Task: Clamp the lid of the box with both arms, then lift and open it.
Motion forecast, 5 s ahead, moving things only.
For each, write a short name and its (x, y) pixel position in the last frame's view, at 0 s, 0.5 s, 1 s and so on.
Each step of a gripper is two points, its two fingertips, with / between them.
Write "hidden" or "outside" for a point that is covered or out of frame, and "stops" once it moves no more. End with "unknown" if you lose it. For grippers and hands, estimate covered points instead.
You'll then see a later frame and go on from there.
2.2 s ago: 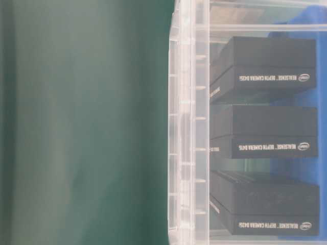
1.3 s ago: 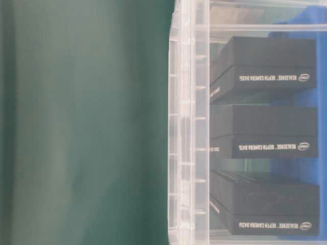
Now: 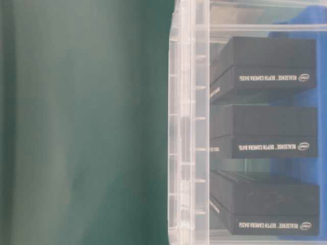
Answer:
clear plastic box lid: (179, 133) (179, 133) (179, 133) (179, 130) (179, 127) (177, 129) (169, 130) (160, 128) (152, 128) (145, 128) (140, 128)
right gripper: outside outside outside outside (198, 4)/(193, 0) (199, 6)/(194, 2) (194, 7)/(188, 2) (188, 4)/(182, 1) (184, 2)/(178, 0) outside outside

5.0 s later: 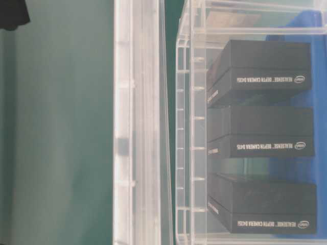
clear plastic box lid: (140, 128) (158, 128) (168, 128) (177, 128) (228, 128) (281, 128) (314, 128) hidden hidden hidden hidden

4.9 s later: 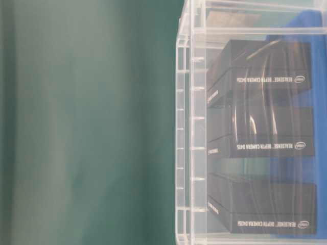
right gripper: outside outside outside outside (141, 19)/(150, 0) (106, 34)/(120, 0) (84, 32)/(98, 0) (82, 4)/(89, 0) outside outside outside

